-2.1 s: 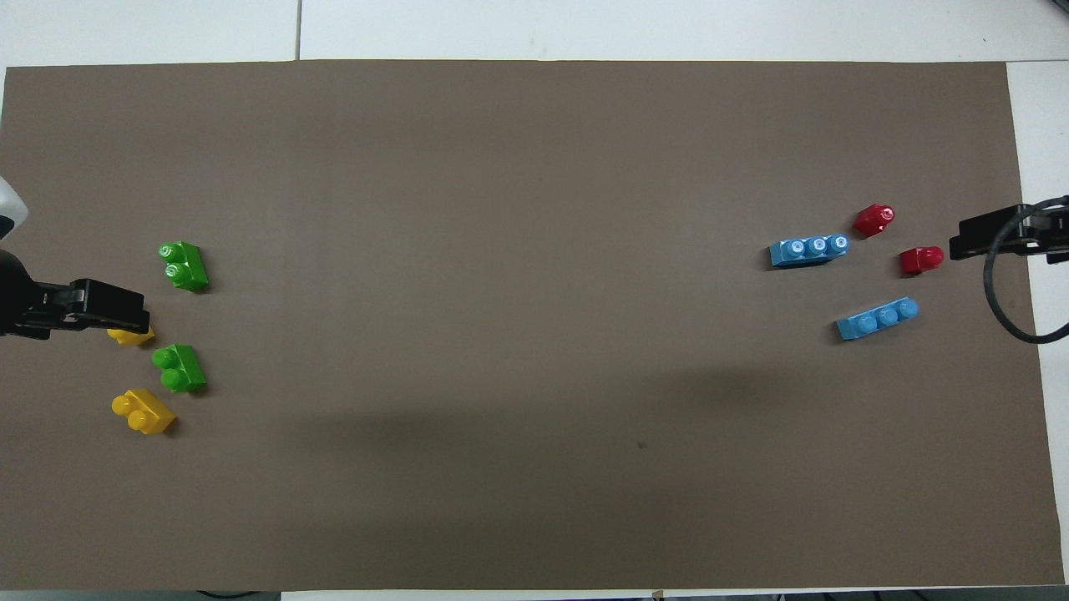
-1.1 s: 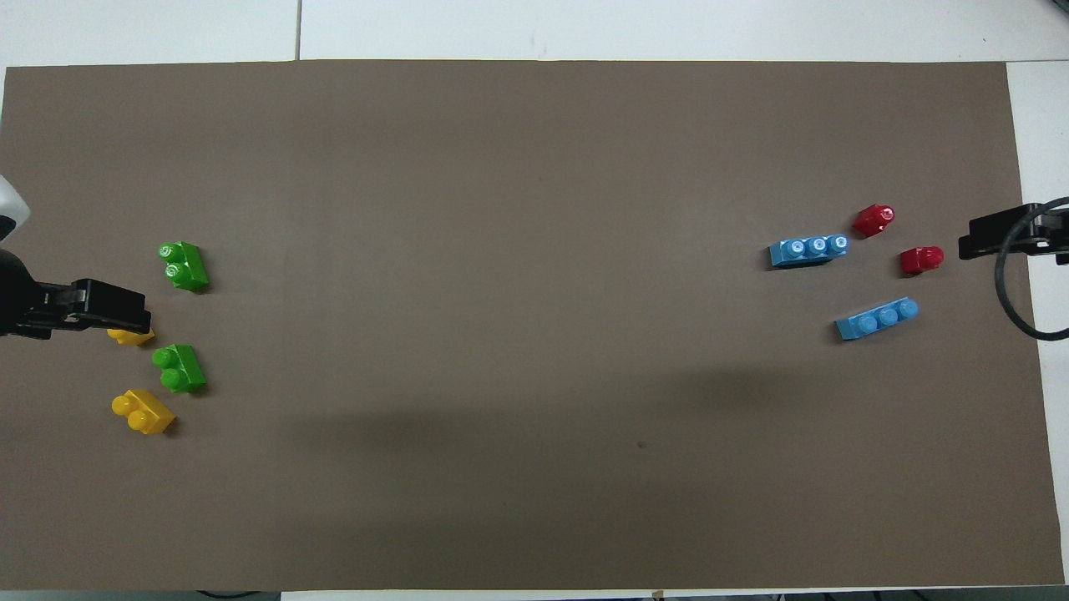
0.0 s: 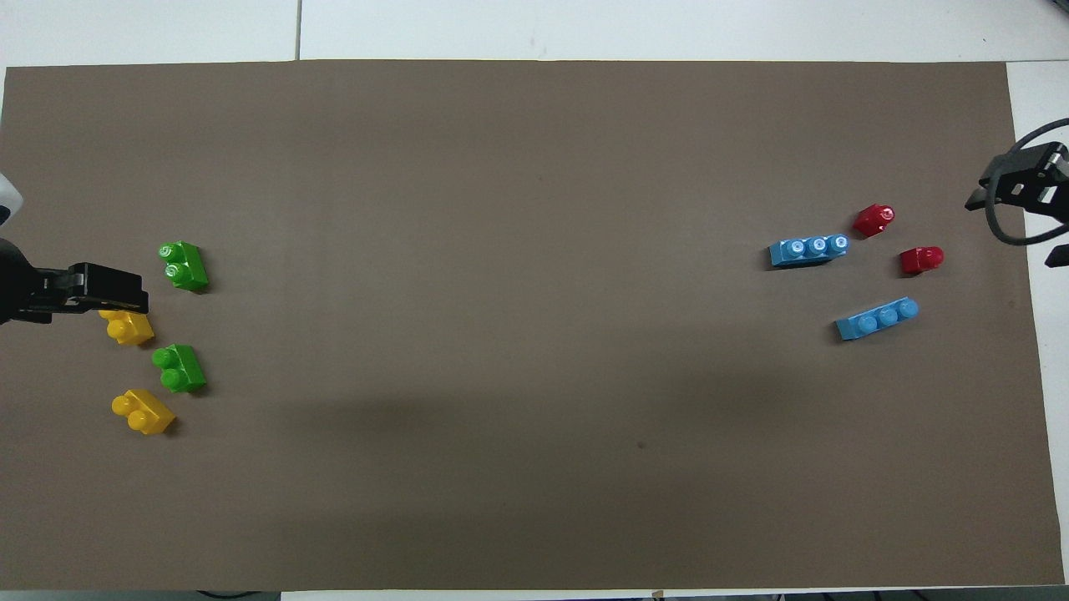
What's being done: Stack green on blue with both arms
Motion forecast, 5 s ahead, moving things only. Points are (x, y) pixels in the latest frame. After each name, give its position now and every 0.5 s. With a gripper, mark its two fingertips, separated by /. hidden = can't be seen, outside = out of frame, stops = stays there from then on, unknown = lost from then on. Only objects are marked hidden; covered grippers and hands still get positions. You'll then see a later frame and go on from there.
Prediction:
robot's left gripper: (137, 302)/(45, 311) (140, 291)/(54, 320) (141, 289)/(60, 323) (144, 284)/(72, 324) (163, 259)/(104, 302) (179, 245)/(124, 285) (181, 240)/(124, 272) (195, 228)/(142, 258) (197, 227)/(146, 256) (197, 231)/(147, 259) (202, 237)/(155, 264)
robot's right gripper: (1055, 252)/(978, 202) (961, 260)/(930, 185) (921, 240)/(902, 170) (893, 245)/(876, 180) (866, 253)/(853, 191) (848, 254)/(838, 195) (844, 260)/(834, 202) (835, 261)/(826, 204) (831, 266)/(823, 209) (830, 270)/(820, 219) (833, 263)/(827, 222)

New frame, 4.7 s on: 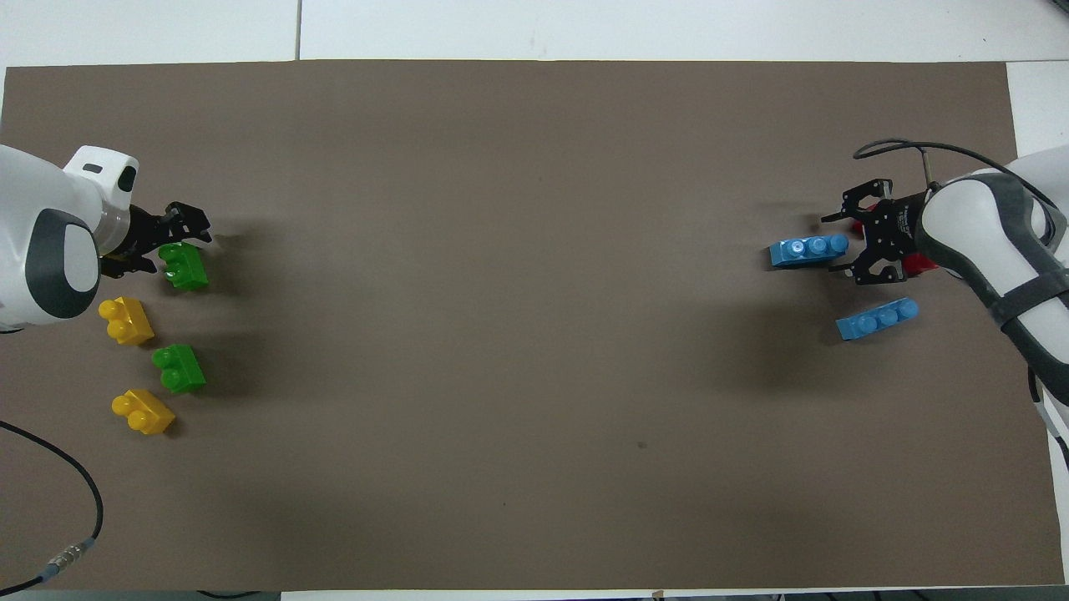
green two-stud brick: (185, 267) (185, 267) (185, 267) (185, 267) (188, 267) (190, 269) (206, 262) (294, 255) (408, 259) (472, 270) (501, 276)
long blue brick: (808, 250) (808, 250) (807, 246) (798, 235) (758, 204) (687, 184) (623, 201) (571, 233) (547, 265) (545, 276) (546, 277)
robot's left gripper: (201, 235)/(150, 264) (203, 236)/(156, 263) (202, 239)/(165, 259) (200, 241)/(168, 258) (193, 245)/(175, 255) (195, 245)/(176, 256) (193, 241)/(175, 255) (283, 232)/(271, 254) (396, 247)/(393, 272) (459, 259)/(459, 285) (481, 262)/(480, 286)
robot's right gripper: (832, 266)/(825, 220) (830, 260)/(825, 219) (824, 253)/(820, 223) (813, 242)/(811, 221) (773, 214)/(771, 192) (702, 194)/(702, 170) (632, 220)/(633, 197) (588, 240)/(591, 218) (562, 280)/(562, 257) stops

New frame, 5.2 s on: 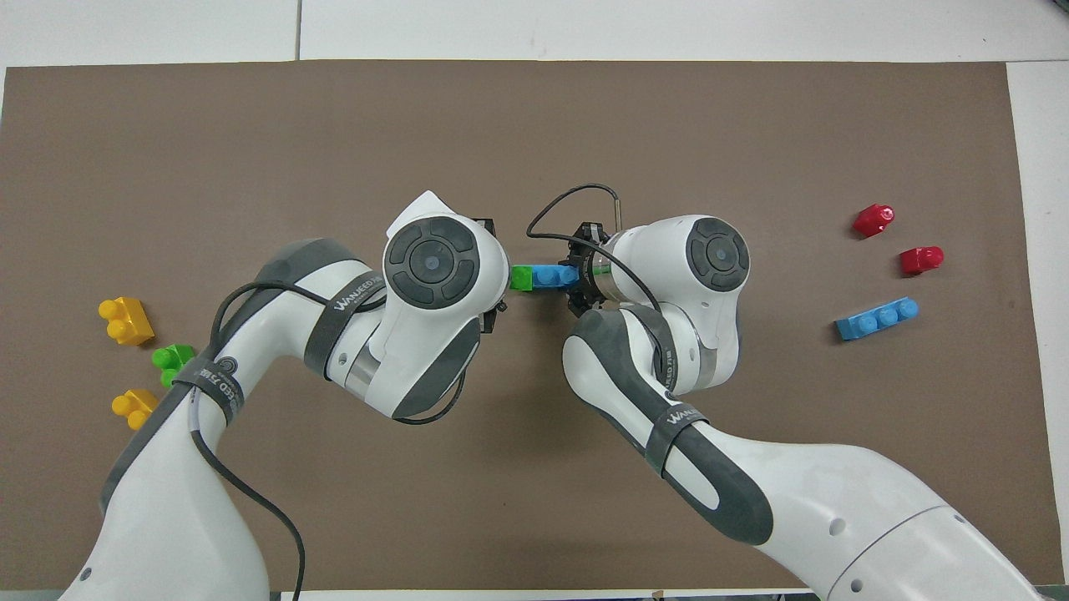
green two-stud brick: (509, 277) (529, 277) (533, 275) (534, 273) (534, 269) stops
robot's left gripper: (489, 263)/(489, 287) (509, 264)/(509, 287) (512, 261)/(512, 283) (514, 258)/(514, 279) (515, 252)/(513, 284) (498, 222)/(488, 283) (442, 200)/(421, 260) (384, 183)/(345, 235) (284, 179)/(222, 214) (220, 204)/(140, 214) (184, 245)/(98, 245)
robot's right gripper: (564, 285)/(564, 264) (563, 283)/(563, 262) (563, 282)/(563, 261) (563, 282)/(563, 261) (563, 282)/(563, 261) (563, 280)/(563, 259) (565, 292)/(566, 245) (581, 282)/(584, 234) (638, 269)/(630, 209) (763, 242)/(723, 183) (927, 230)/(860, 196)

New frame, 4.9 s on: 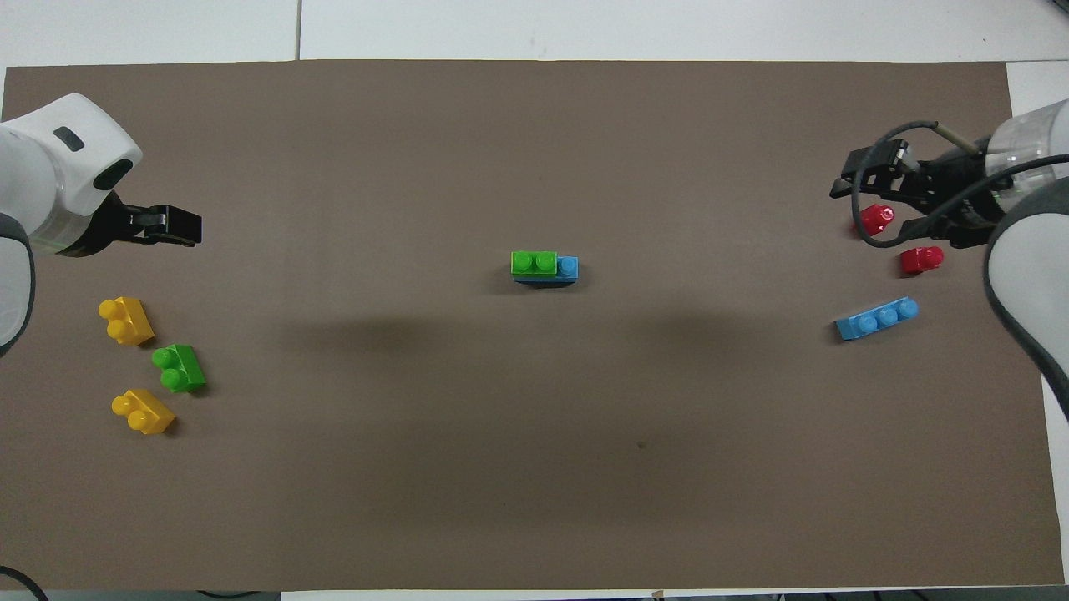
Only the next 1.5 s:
robot's left gripper: (185, 237)/(98, 237) (189, 292)/(103, 293) (183, 288)/(99, 293) (181, 284)/(96, 289)
robot's right gripper: (907, 228)/(843, 191) (981, 238)/(899, 224) (981, 253)/(899, 240) (1001, 258)/(915, 244)

